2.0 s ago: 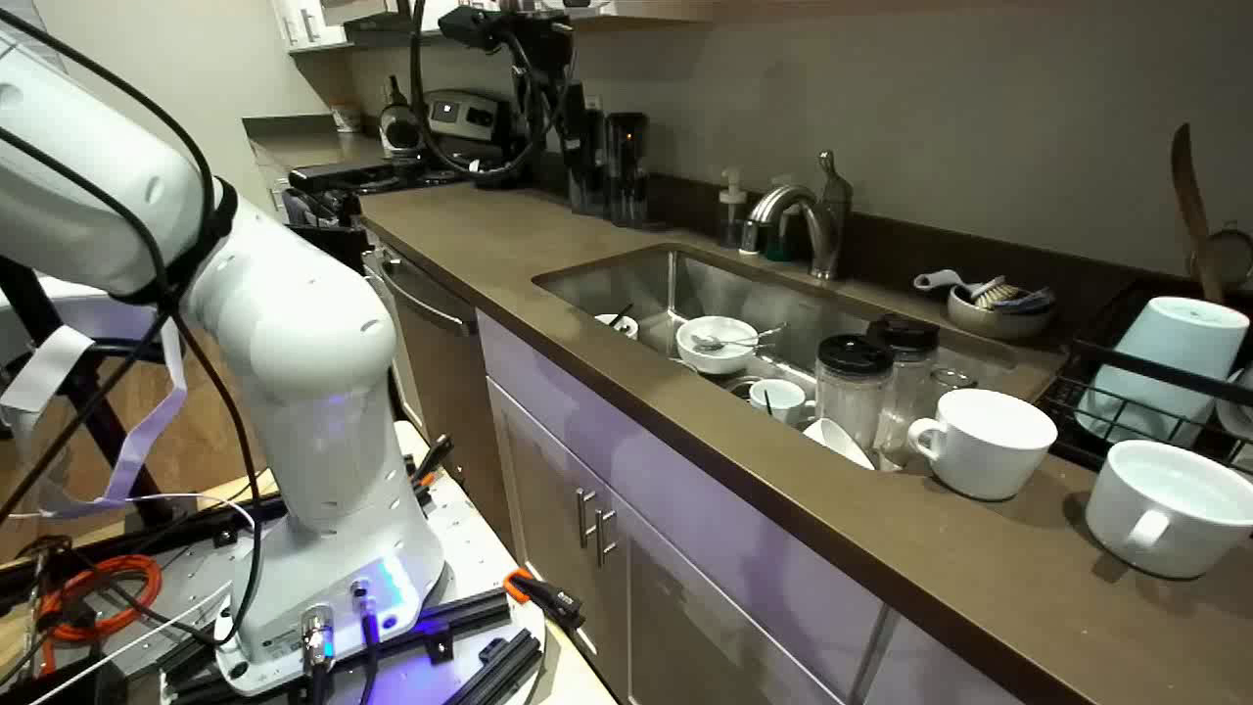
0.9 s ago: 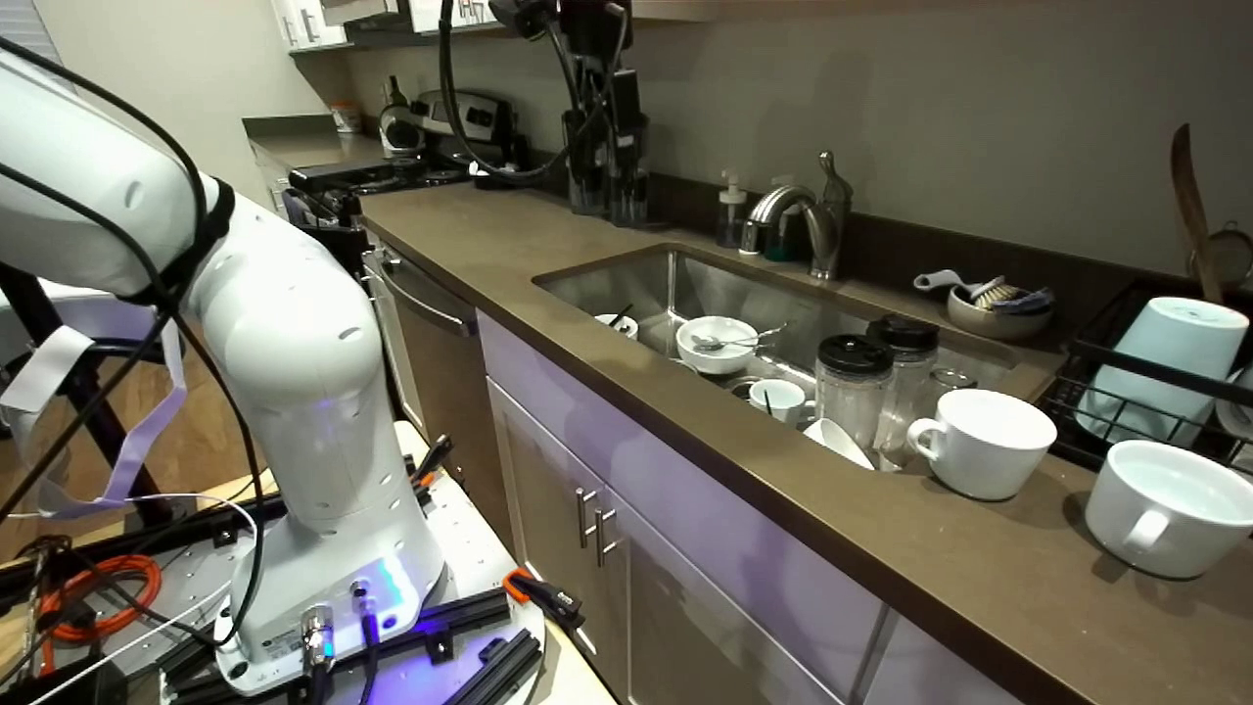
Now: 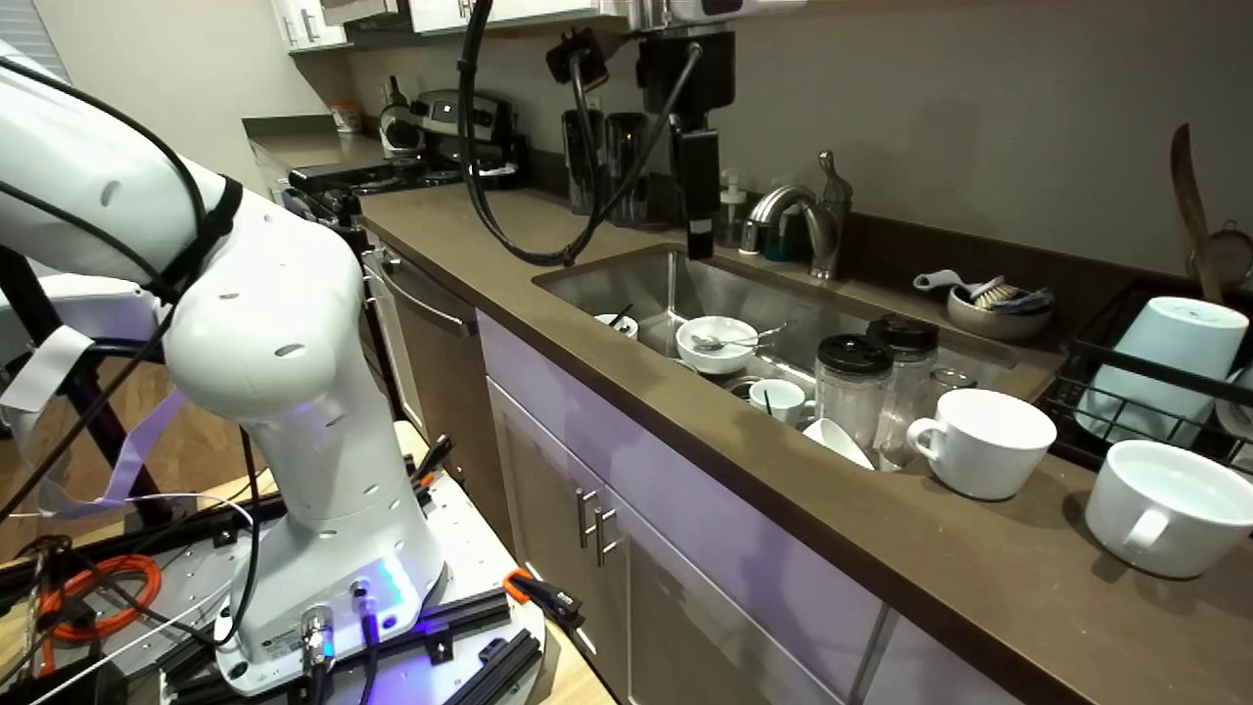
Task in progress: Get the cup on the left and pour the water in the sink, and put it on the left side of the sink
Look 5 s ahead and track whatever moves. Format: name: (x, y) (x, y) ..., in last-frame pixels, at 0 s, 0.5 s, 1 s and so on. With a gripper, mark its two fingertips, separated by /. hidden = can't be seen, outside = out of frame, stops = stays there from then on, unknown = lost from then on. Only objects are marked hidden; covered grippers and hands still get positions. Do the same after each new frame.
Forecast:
gripper: (701, 258)/(693, 230) (723, 299)/(717, 267) (754, 313)/(742, 282) (813, 342)/(792, 306) (884, 390)/(845, 342) (905, 402)/(861, 353) (905, 402)/(861, 352) (948, 493)/(883, 419) (995, 525)/(898, 442) (964, 435)/(883, 378) (946, 436)/(891, 378)

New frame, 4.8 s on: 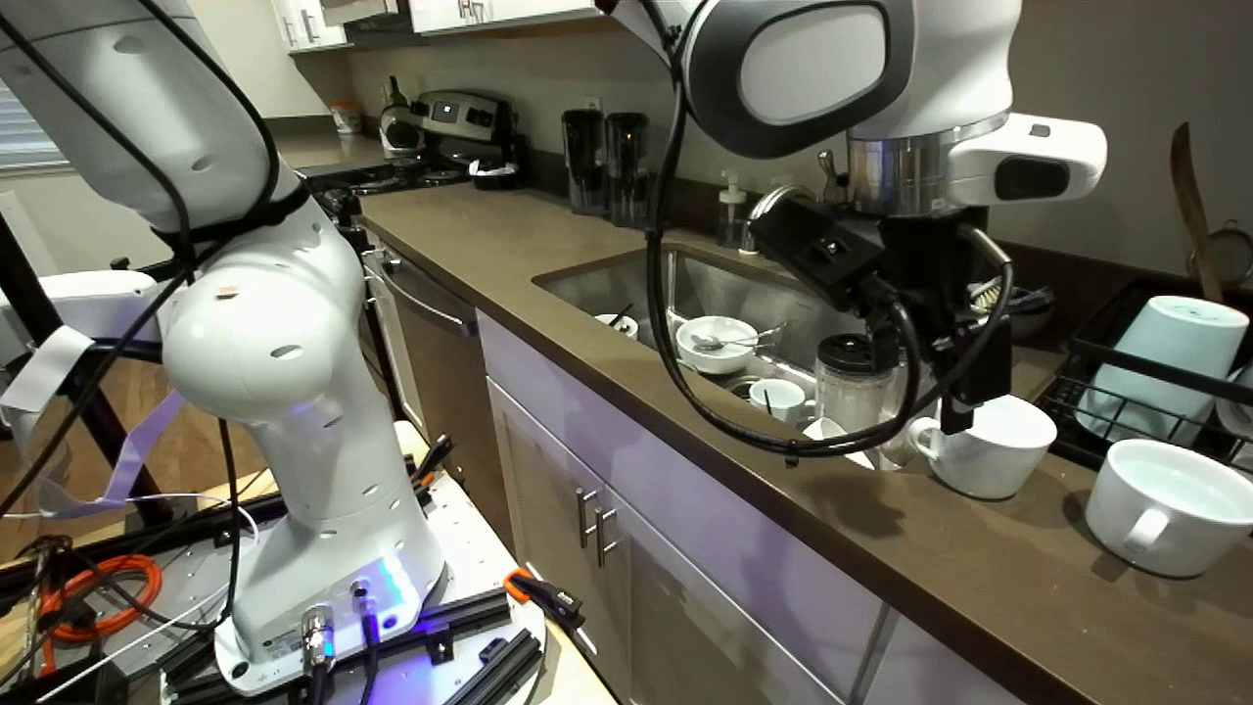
gripper: (953, 429)/(889, 372) (941, 450)/(890, 390) (939, 456)/(888, 398) (948, 452)/(894, 396) (949, 462)/(895, 406) (963, 472)/(910, 420) (946, 474)/(917, 444) (937, 471)/(925, 459) (937, 471)/(927, 461) (942, 480)/(931, 470) (932, 487)/(921, 476)

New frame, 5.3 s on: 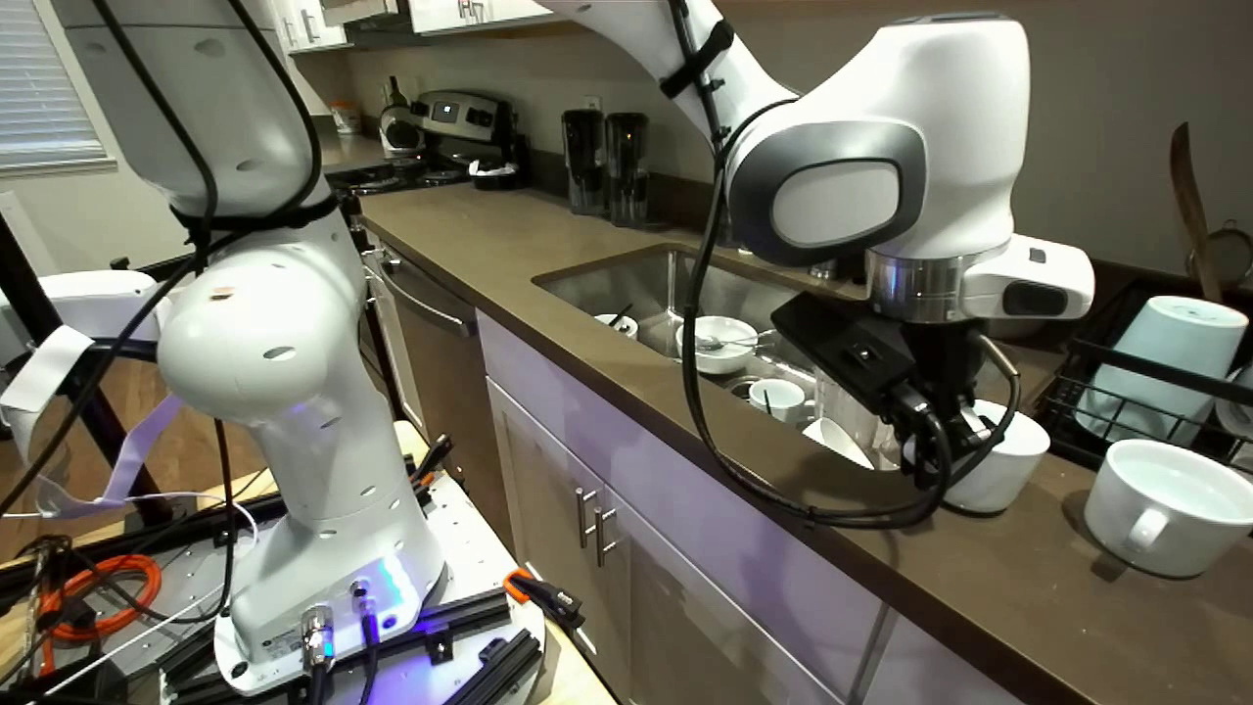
white cup with handle: (981, 456) (988, 432) (977, 412) (938, 396) (902, 379) (877, 365) (844, 349) (807, 321) (788, 316) (764, 319) (750, 319)
gripper: (926, 485)/(915, 474) (933, 466)/(921, 456) (924, 445)/(913, 435) (889, 429)/(878, 421) (865, 408)/(854, 402) (848, 394)/(836, 389) (819, 377)/(809, 373) (786, 343)/(777, 341) (773, 338)/(764, 338) (750, 338)/(741, 339) (739, 334)/(730, 335)

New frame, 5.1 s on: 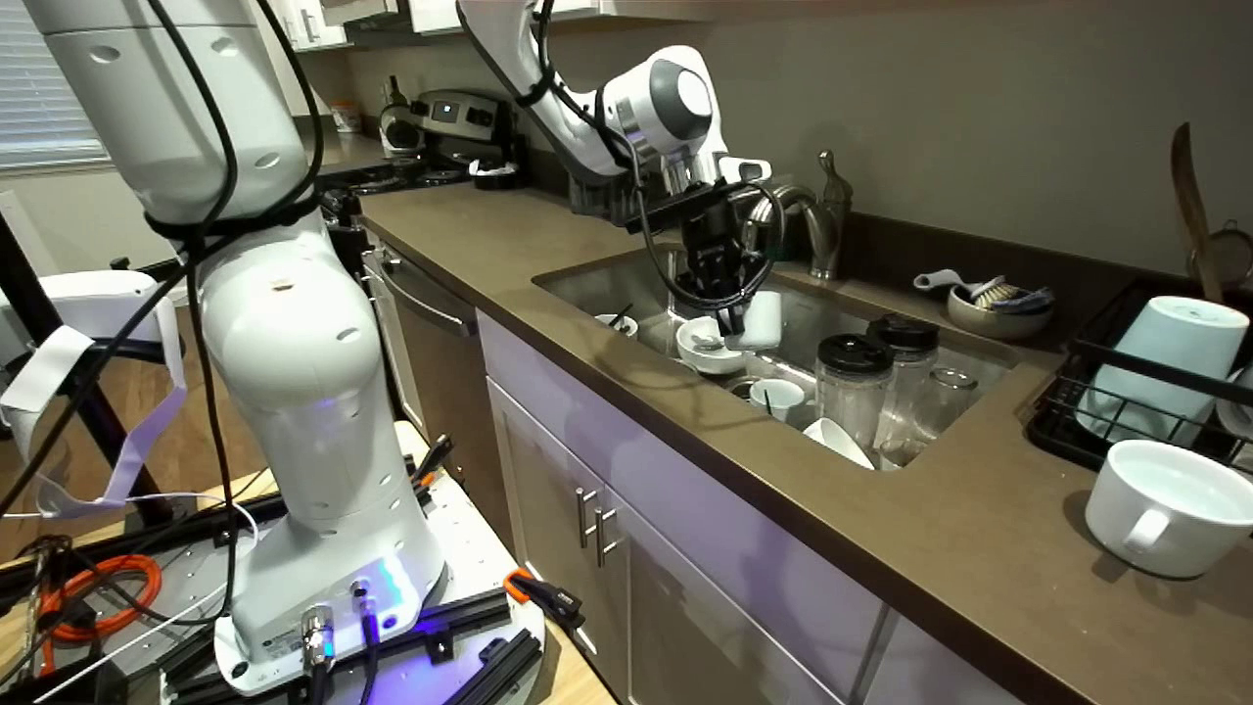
white cup with handle: (748, 319) (744, 323) (738, 327) (735, 326) (748, 309) (752, 295) (747, 294) (759, 304) (780, 310) stops
gripper: (739, 333)/(730, 335) (737, 337)/(728, 339) (734, 339)/(725, 341) (735, 332)/(725, 337) (756, 308)/(747, 315) (759, 288)/(751, 296) (753, 291)/(746, 299) (764, 301)/(756, 309) (789, 306)/(781, 315) stops

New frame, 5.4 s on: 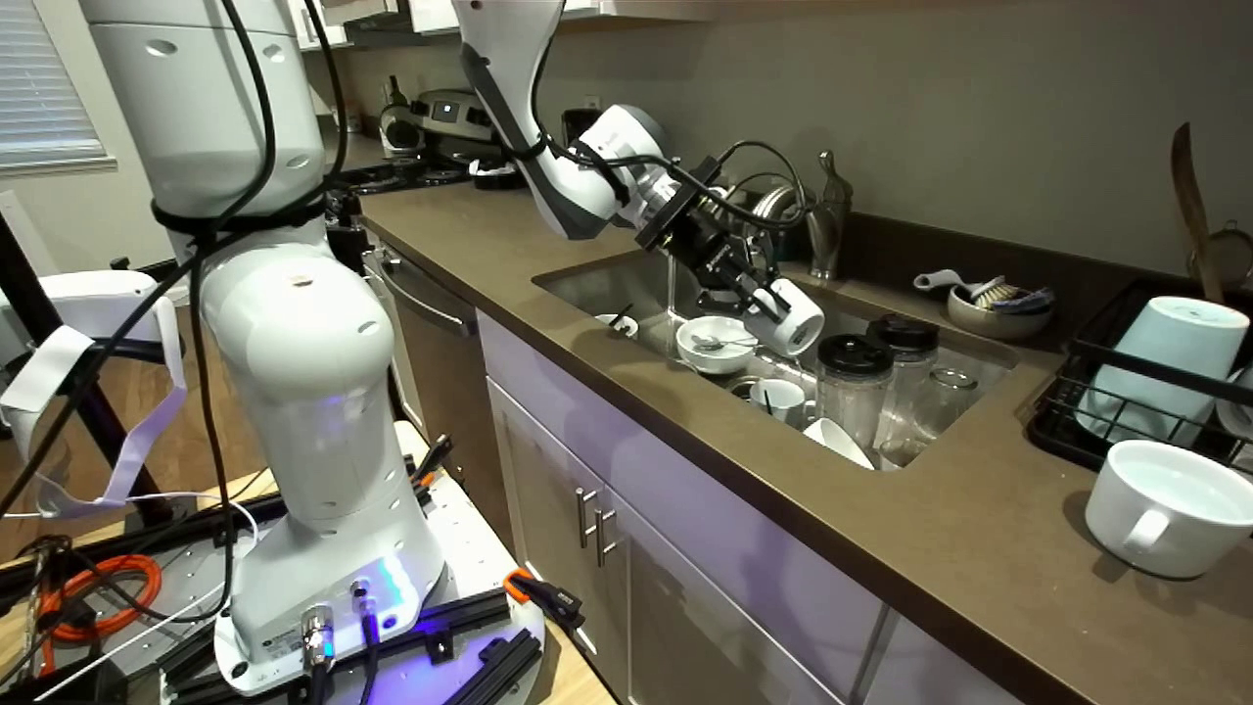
white cup with handle: (783, 317) (778, 314) (766, 305) (757, 302) (755, 301) (752, 300) (752, 300) (752, 300) (752, 300) (744, 303) (728, 309)
gripper: (791, 309)/(783, 318) (783, 301)/(775, 310) (770, 288)/(762, 298) (759, 280)/(752, 290) (757, 279)/(749, 288) (752, 277)/(745, 287) (751, 274)/(744, 284) (751, 274)/(744, 284) (751, 274)/(744, 284) (749, 279)/(742, 289) (736, 295)/(729, 304)

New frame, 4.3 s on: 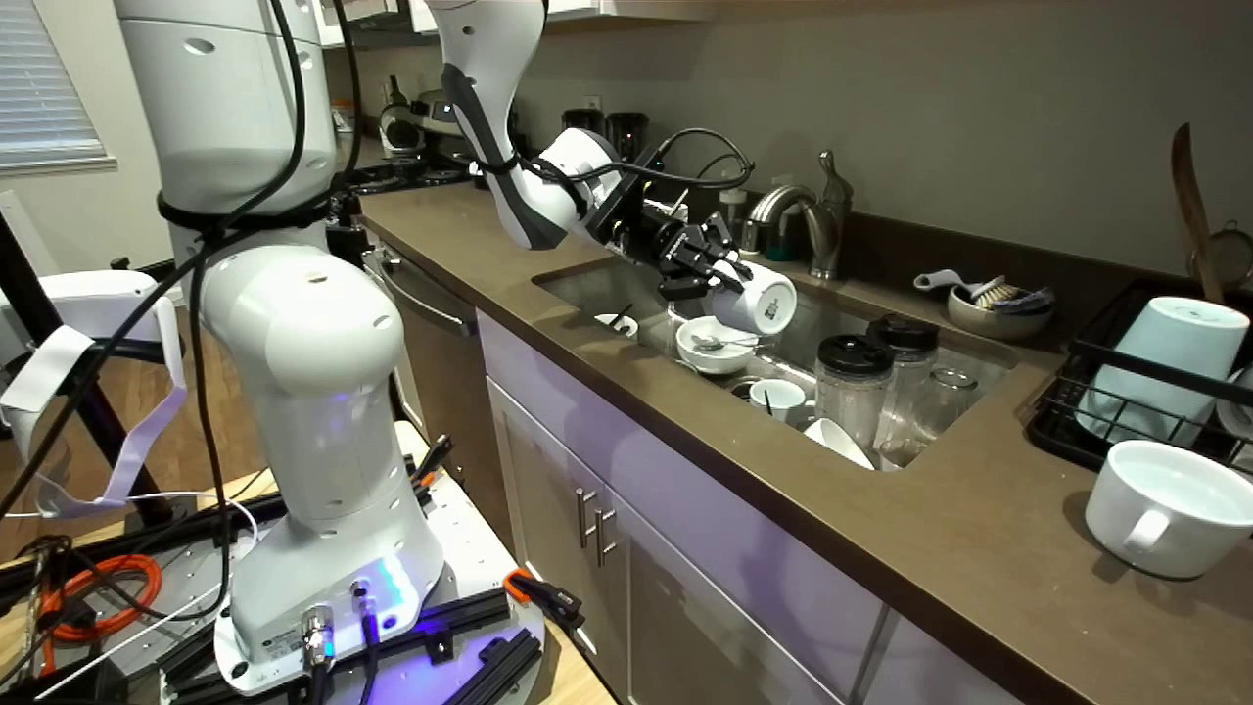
white cup with handle: (752, 300) (736, 306) (719, 311) (704, 300) (688, 286) (672, 277) (648, 259) (628, 240) (617, 238) (607, 236) (599, 231)
gripper: (751, 274)/(744, 284) (741, 290)/(734, 299) (729, 304)/(722, 312) (716, 299)/(710, 306) (703, 285)/(696, 291) (688, 279)/(682, 285) (663, 266)/(657, 272) (642, 251)/(636, 256) (627, 245)/(620, 249) (619, 252)/(612, 255) (612, 246)/(606, 249)

